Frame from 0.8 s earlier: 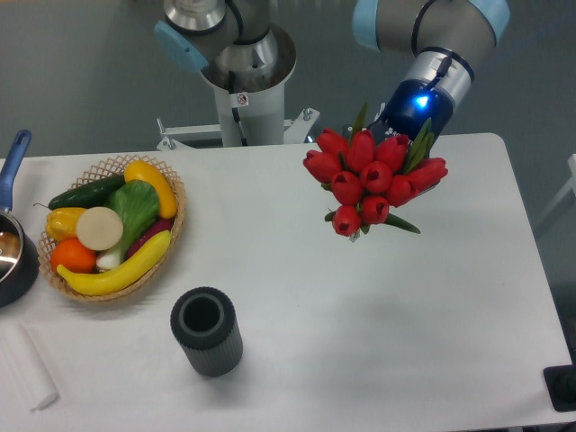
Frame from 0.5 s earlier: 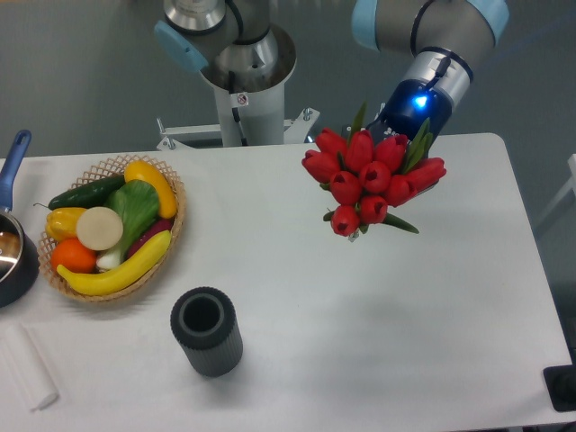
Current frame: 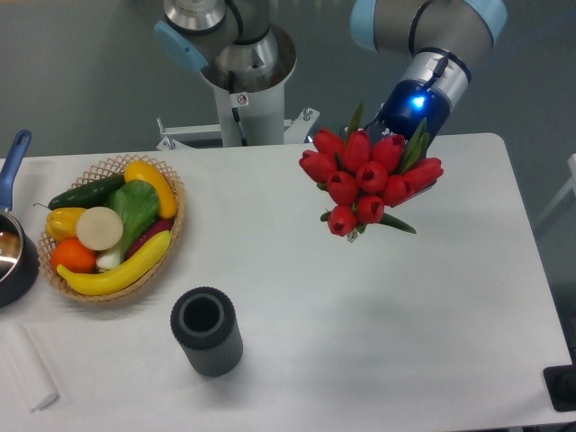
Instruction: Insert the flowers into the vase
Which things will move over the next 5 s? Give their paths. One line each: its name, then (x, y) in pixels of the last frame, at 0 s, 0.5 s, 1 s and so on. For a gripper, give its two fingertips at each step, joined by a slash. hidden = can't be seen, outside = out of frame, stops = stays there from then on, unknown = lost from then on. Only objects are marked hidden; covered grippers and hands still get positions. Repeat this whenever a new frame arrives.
red tulip bouquet: (368, 178) (331, 185) (298, 165) (248, 160) (209, 181) (193, 206) (192, 232) (189, 259) (189, 276) (193, 285) (199, 293)
gripper: (360, 221)/(341, 210) (328, 231)/(310, 219) (290, 213)/(273, 198) (232, 199)/(218, 182) (187, 242)/(176, 224) (181, 253)/(171, 235) (185, 271)/(175, 253) (174, 293)/(165, 275) (177, 310)/(168, 292) (182, 313)/(173, 295) (188, 321)/(179, 304)

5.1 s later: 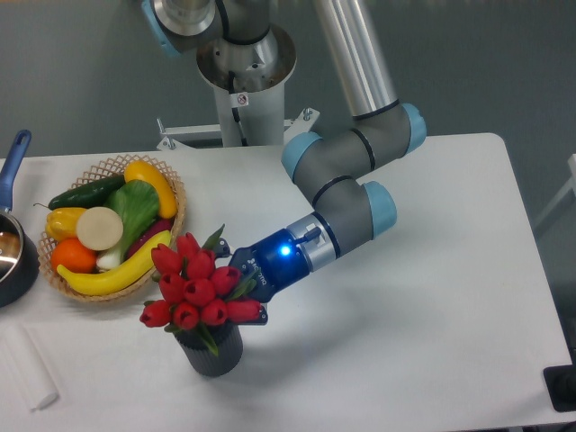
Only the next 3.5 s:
red tulip bouquet: (201, 295) (204, 300) (212, 301) (214, 293) stops
gripper: (190, 323)/(181, 305) (193, 326)/(183, 308) (202, 335)/(185, 302) (217, 342)/(188, 291) (227, 339)/(195, 289) (271, 323)/(234, 280) (340, 271)/(296, 241) (391, 217)/(346, 193)

